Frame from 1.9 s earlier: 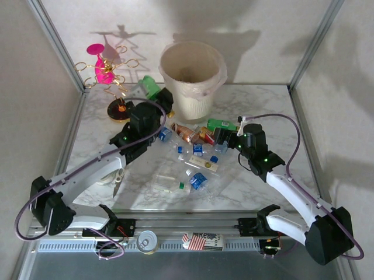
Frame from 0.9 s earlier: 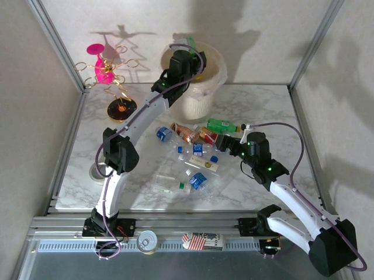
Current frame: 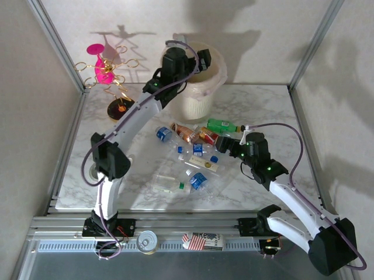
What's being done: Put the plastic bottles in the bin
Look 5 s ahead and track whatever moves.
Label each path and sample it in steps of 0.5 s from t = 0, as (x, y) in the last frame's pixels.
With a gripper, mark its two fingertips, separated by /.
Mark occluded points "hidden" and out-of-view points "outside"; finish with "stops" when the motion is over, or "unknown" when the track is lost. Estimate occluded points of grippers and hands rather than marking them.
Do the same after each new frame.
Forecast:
clear bottle with blue cap: (221, 147) (221, 147) (221, 147) (221, 147) (223, 146) (224, 146) (226, 143) (230, 139) (228, 111) (209, 69) (195, 59)
robot's left gripper: (185, 56)/(207, 52) (167, 82)/(187, 78) (144, 137)/(158, 127) (145, 147)/(156, 134) (148, 147)/(159, 135) (150, 146)/(161, 134) (148, 145)/(159, 133) (147, 145)/(157, 132) (140, 146)/(150, 134) (133, 151)/(143, 138) (129, 156)/(139, 144)
robot's right gripper: (219, 139)/(237, 142) (218, 141)/(236, 146) (217, 143)/(234, 149) (217, 141)/(234, 147) (222, 142)/(239, 149) (220, 144)/(235, 150) (220, 144)/(231, 150) (223, 140)/(234, 144) (220, 111)/(231, 113) (199, 64)/(211, 65) (186, 54)/(197, 55)

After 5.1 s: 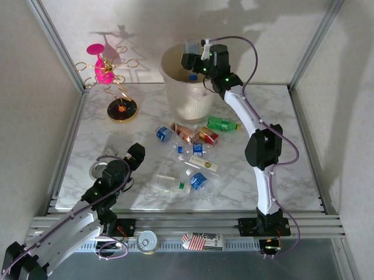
clear bottle with green neck band: (171, 184) (171, 184) (171, 184) (171, 184) (171, 184) (171, 184) (171, 184) (171, 184) (169, 178) (164, 152) (160, 96)
robot's left gripper: (128, 156)/(139, 144) (128, 158)/(139, 146) (131, 160)/(143, 148) (140, 166)/(152, 152) (148, 188)/(162, 173) (158, 191)/(169, 173) (161, 190)/(170, 172) (159, 185)/(165, 171) (159, 184)/(165, 172) (152, 152)/(158, 140) (146, 90)/(155, 81)
robot's right gripper: (184, 57)/(195, 58) (179, 53)/(197, 54) (178, 76)/(197, 72) (191, 123)/(211, 117) (203, 134)/(223, 132) (208, 135)/(228, 134) (211, 136)/(231, 135) (212, 136)/(233, 135) stops

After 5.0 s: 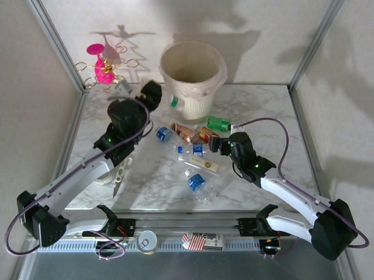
clear bottle with green neck band: (160, 96) (176, 54) (188, 61) hidden hidden hidden hidden hidden hidden hidden hidden
green bottle with yellow cap: (223, 124) (223, 124) (223, 124) (223, 124) (223, 124) (223, 124) (224, 126) (224, 128) stops
bottle with red and gold label: (206, 135) (206, 135) (206, 135) (206, 135) (206, 135) (206, 135) (207, 136) (208, 137) (209, 138) (212, 141) (212, 141)
robot's left gripper: (146, 91)/(154, 82) (161, 48)/(173, 40) (177, 54)/(191, 49) (175, 56)/(195, 48) (165, 52)/(186, 45) (145, 110)/(161, 103) (144, 150)/(156, 139) (148, 145)/(159, 134) (149, 146)/(161, 135) (152, 146)/(164, 136) (152, 147)/(165, 136)
robot's right gripper: (214, 137)/(235, 137) (214, 138)/(234, 138) (212, 143)/(232, 143) (211, 144)/(230, 144) (211, 146)/(231, 146) (216, 137)/(236, 135) (211, 123)/(229, 117) (208, 121)/(223, 114) (210, 128)/(226, 123) (213, 131)/(229, 127) (216, 130)/(229, 126)

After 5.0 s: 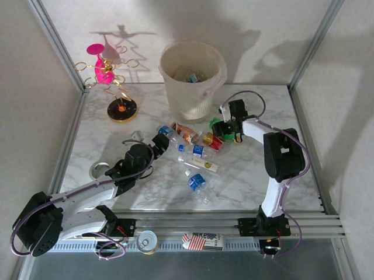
green bottle with yellow cap: (223, 130) (223, 129) (228, 118) (233, 107) (226, 76) (202, 58) (184, 68) (178, 79) stops
robot's left gripper: (152, 147)/(165, 136) (153, 146)/(165, 136) (153, 145)/(165, 135) (151, 144)/(163, 133) (149, 147)/(161, 136) (146, 147)/(157, 136) (141, 151)/(151, 139) (139, 151)/(149, 140) (150, 151)/(162, 141) (162, 145)/(175, 136) (163, 144)/(176, 135)
robot's right gripper: (216, 130)/(229, 126) (217, 131)/(228, 128) (221, 131)/(231, 129) (228, 110)/(238, 108) (220, 73)/(230, 71) (194, 52)/(204, 51) (181, 59)/(195, 58) (194, 60)/(212, 57) (206, 116)/(224, 114) (207, 140)/(224, 136) (204, 138)/(220, 131)

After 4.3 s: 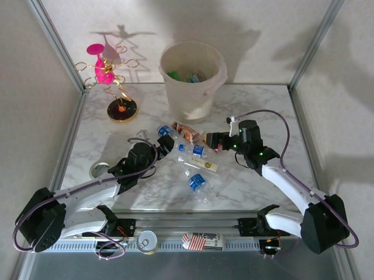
bottle with red and gold label: (212, 141) (213, 141) (214, 140) (215, 139) (219, 133) (224, 126) (229, 98) (218, 57) (191, 57) (198, 76) (194, 79)
robot's left gripper: (158, 147)/(170, 138) (163, 143)/(176, 134) (162, 144)/(176, 135) (161, 144)/(175, 135) (161, 144)/(175, 135) (160, 144)/(174, 135) (155, 148)/(169, 139) (144, 150)/(156, 140) (134, 155)/(145, 144) (133, 156)/(144, 144) (141, 151)/(154, 139)
robot's right gripper: (208, 135)/(225, 133) (206, 140)/(223, 134) (204, 138)/(219, 131) (208, 143)/(222, 136) (211, 145)/(222, 139) (216, 133)/(226, 129) (222, 110)/(232, 108) (212, 63)/(221, 62) (185, 60)/(195, 59) (183, 62)/(201, 60) (206, 87)/(226, 83)

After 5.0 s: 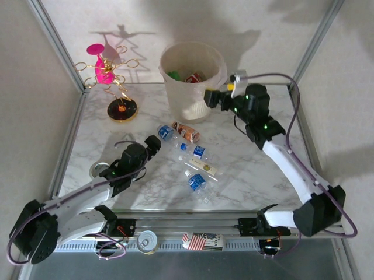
blue-label bottle with white cap: (171, 136) (171, 136) (171, 135) (172, 134) (170, 133) (164, 122) (155, 103) (171, 66) (187, 55) (197, 76) (197, 76)
robot's left gripper: (141, 150)/(155, 138) (157, 143)/(172, 131) (163, 143)/(178, 132) (162, 146)/(176, 136) (162, 146)/(173, 138) (160, 144)/(169, 138) (154, 116)/(164, 109) (165, 73)/(176, 68) (188, 69)/(199, 65) (185, 68)/(204, 61) (174, 70)/(193, 63)
robot's right gripper: (207, 90)/(227, 86) (213, 126)/(231, 126) (213, 131)/(230, 132) (215, 131)/(232, 132) (215, 131)/(232, 133) (215, 132)/(232, 133) (215, 134)/(232, 135) (214, 136)/(231, 137) (216, 136)/(233, 138) (217, 137)/(233, 139) (211, 141)/(227, 143)

